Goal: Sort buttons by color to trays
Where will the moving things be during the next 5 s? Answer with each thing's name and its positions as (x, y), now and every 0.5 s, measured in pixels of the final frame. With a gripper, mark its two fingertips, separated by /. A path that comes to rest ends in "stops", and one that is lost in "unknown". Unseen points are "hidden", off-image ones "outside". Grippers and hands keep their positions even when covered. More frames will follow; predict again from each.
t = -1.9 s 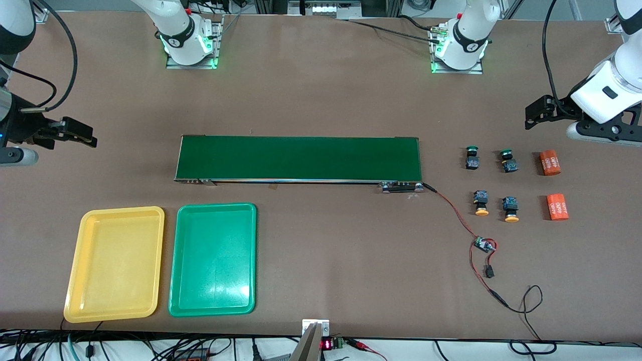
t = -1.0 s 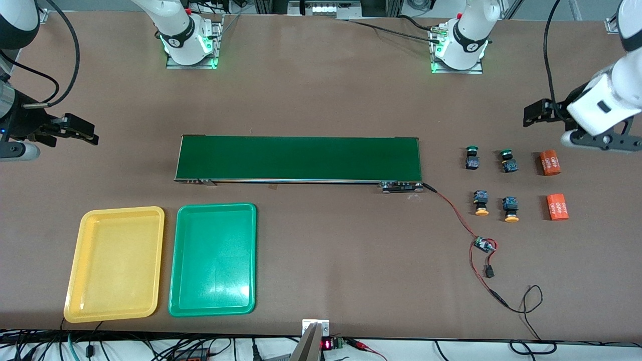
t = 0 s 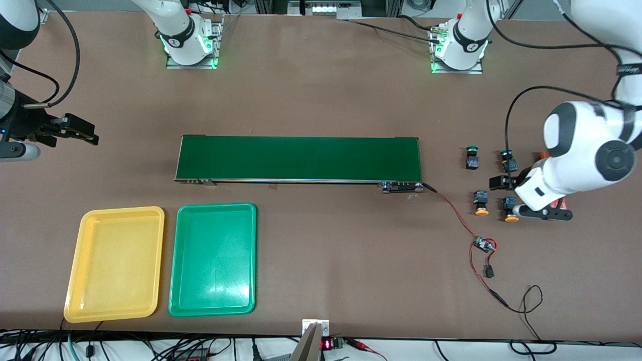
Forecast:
yellow push button: (480, 203) (480, 203) (480, 203) (480, 203) (462, 195) hidden hidden (382, 156) (379, 156) (374, 156) (368, 156)
robot's left gripper: (491, 188)/(521, 191) (471, 199)/(497, 202) (468, 198)/(486, 200) (472, 197)/(484, 198) (457, 187)/(469, 191) (411, 166)/(423, 169) (382, 151)/(393, 152) (378, 155)/(402, 156) (440, 185)/(472, 183) (489, 198)/(519, 197) (499, 203)/(526, 204)
robot's right gripper: (57, 144)/(95, 142) (57, 144)/(95, 142) (57, 144)/(95, 142) (57, 144)/(95, 142) (57, 144)/(95, 142) (56, 144)/(95, 143) (51, 149)/(91, 147) (49, 147)/(89, 146) (49, 148)/(89, 147) (48, 148)/(88, 147) (34, 148)/(75, 149)

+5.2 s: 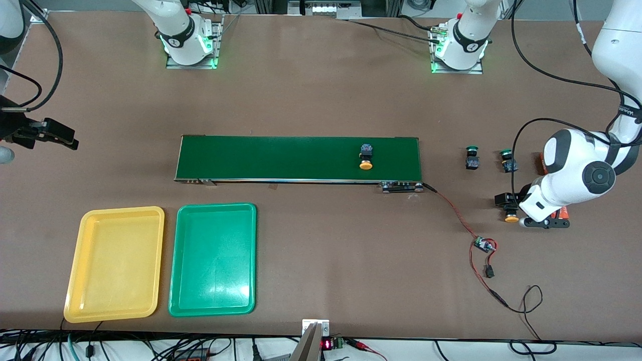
yellow push button: (366, 156) (360, 156) (354, 156) (349, 156) (343, 156) (336, 156) (330, 156) (324, 156) (318, 156) (313, 156) (308, 156)
yellow push button: (511, 209) (510, 209) (504, 207) hidden (388, 158) (384, 158) (377, 157) (371, 156) (365, 156) (360, 156) (355, 156)
robot's left gripper: (497, 203)/(523, 204) (496, 202)/(511, 202) (494, 199)/(506, 200) (451, 178)/(463, 180) (398, 159)/(410, 160) (376, 149)/(395, 150) (427, 169)/(458, 167) (502, 181)/(532, 184) (544, 200)/(575, 204) (540, 209)/(568, 212) (543, 207)/(558, 208)
robot's right gripper: (35, 145)/(75, 146) (32, 144)/(71, 145) (71, 163)/(107, 161) (57, 169)/(94, 168) (52, 168)/(91, 168) (48, 156)/(87, 155) (43, 147)/(82, 147) (36, 147)/(75, 148) (44, 153)/(83, 154) (51, 165)/(89, 165) (83, 172)/(119, 169)

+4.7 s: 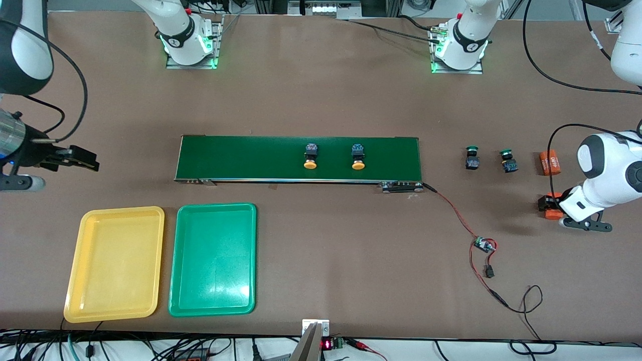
yellow push button: (311, 156) (305, 156) (298, 156) (293, 156) (286, 156) (281, 156) (273, 159) (254, 175) (200, 200) (141, 226) (138, 240)
yellow push button: (358, 156) (352, 156) (346, 156) (340, 156) (334, 156) (328, 156) (322, 156) (316, 156) (310, 156) (304, 156) (297, 156)
orange cylinder: (554, 207) (542, 202) (527, 197) hidden (408, 165) (398, 161) (392, 160) (387, 160) (381, 160) (374, 160) (367, 160)
robot's left gripper: (540, 208)/(561, 211) (542, 205)/(557, 207) (508, 194)/(522, 200) (453, 168)/(460, 182) (405, 157)/(408, 171) (396, 151)/(398, 171) (431, 161)/(444, 187) (494, 176)/(525, 190) (535, 170)/(566, 174) (543, 164)/(571, 163) (535, 165)/(558, 164)
robot's right gripper: (60, 168)/(97, 168) (112, 171)/(148, 168) (178, 171)/(211, 168) (232, 161)/(262, 162) (259, 152)/(286, 154) (262, 149)/(289, 150) (265, 154)/(284, 155) (259, 164)/(271, 165) (186, 207)/(199, 209) (135, 226)/(148, 225) (129, 241)/(146, 239)

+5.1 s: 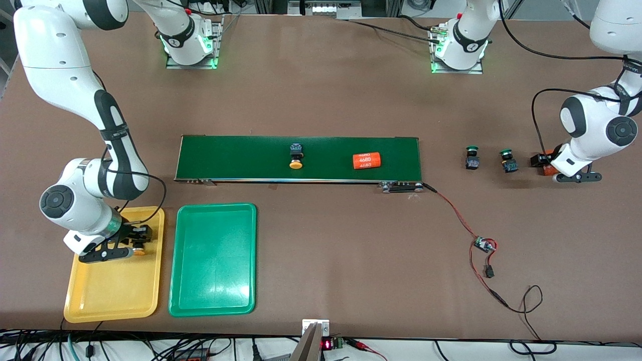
yellow push button: (296, 156) (290, 156) (284, 156) (277, 156) (272, 156) hidden (223, 192) (168, 207) (127, 223) (117, 229) (113, 231)
orange cylinder: (366, 160) (360, 160) (354, 160) (347, 160) (341, 160) (336, 160) (330, 159) (324, 159) (318, 159) (312, 159) (306, 159)
orange cylinder: (550, 162) (551, 157) (515, 157) hidden hidden (398, 158) (395, 160) (390, 160) (384, 159) (378, 158) (372, 158)
robot's left gripper: (535, 165)/(556, 164) (540, 159)/(554, 159) (515, 156)/(529, 159) (462, 152)/(472, 162) (419, 145)/(423, 159) (398, 150)/(400, 164) (396, 150)/(398, 172) (425, 148)/(442, 172) (469, 154)/(499, 166) (472, 153)/(499, 159) (465, 157)/(491, 162)
robot's right gripper: (128, 241)/(147, 239) (119, 230)/(149, 227) (194, 185)/(225, 183) (242, 161)/(270, 162) (253, 151)/(280, 153) (259, 152)/(273, 153) (240, 174)/(251, 176) (163, 209)/(176, 210) (119, 223)/(131, 222) (107, 224)/(119, 223) (103, 231)/(119, 229)

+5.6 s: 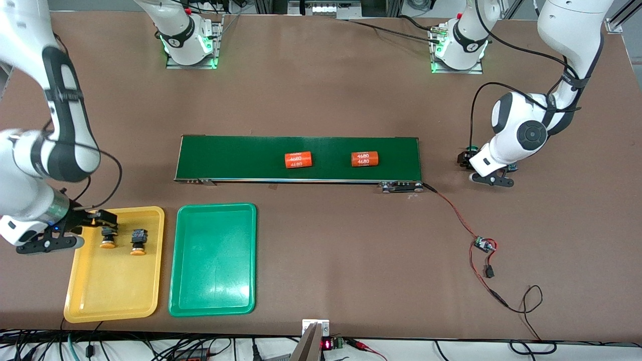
orange cylinder: (298, 159) (291, 159) (285, 159) (279, 159) (273, 159) (267, 159) (261, 159) (255, 159) (249, 159) (243, 159) (236, 159)
orange cylinder: (364, 158) (358, 158) (352, 158) (345, 158) (340, 158) (334, 158) (328, 158) (321, 157) (316, 157) (310, 157) (303, 157)
green push button: (471, 157) (469, 157) (451, 155) (417, 156) (402, 159) (393, 159) (387, 159) (380, 159) (374, 159) (368, 159) (361, 159)
green push button: (509, 160) (509, 160) hidden (509, 160) (509, 160) hidden (509, 160) (509, 160) (509, 160) (507, 160) (487, 161)
robot's left gripper: (461, 164)/(484, 168) (463, 162)/(474, 164) (439, 163)/(451, 165) (403, 165)/(415, 167) (391, 166)/(409, 169) (430, 163)/(458, 164) (488, 168)/(516, 164) (511, 174)/(538, 170) (505, 172)/(528, 168) (504, 169)/(519, 166) (493, 173)/(504, 172)
robot's right gripper: (82, 230)/(115, 226) (103, 205)/(137, 201) (118, 194)/(152, 192) (115, 191)/(150, 189) stops

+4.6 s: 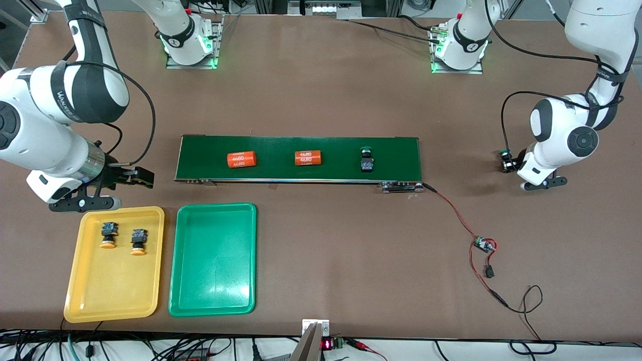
orange cylinder: (241, 159) (234, 159) (228, 159) (221, 159) (215, 159) (209, 159) (202, 159) (198, 159) hidden hidden (176, 159)
orange cylinder: (308, 157) (301, 157) (294, 157) (288, 157) (281, 157) (275, 157) (268, 157) (262, 156) (255, 156) (249, 156) (243, 156)
green push button: (366, 159) (360, 159) (353, 159) (346, 159) (340, 159) (334, 159) (327, 159) (321, 159) (317, 159) hidden hidden
green push button: (507, 160) (480, 162) (443, 162) (407, 161) (396, 161) (389, 161) (382, 161) (375, 161) (368, 161) (362, 161) (356, 161)
robot's left gripper: (504, 169)/(515, 167) (487, 173)/(499, 172) (434, 167)/(445, 168) (399, 168)/(410, 169) (394, 165)/(417, 167) (461, 151)/(493, 154) (504, 132)/(543, 136) (536, 117)/(580, 120) (535, 116)/(577, 120) (531, 115)/(573, 119) (525, 108)/(567, 113)
robot's right gripper: (115, 186)/(150, 185) (116, 187)/(150, 185) (114, 186)/(149, 185) (112, 185)/(147, 184) (112, 184)/(147, 183) (112, 184)/(147, 182) (114, 184)/(149, 182) (172, 173)/(205, 172) (250, 159)/(281, 160) (286, 161)/(315, 161) (289, 163)/(316, 163)

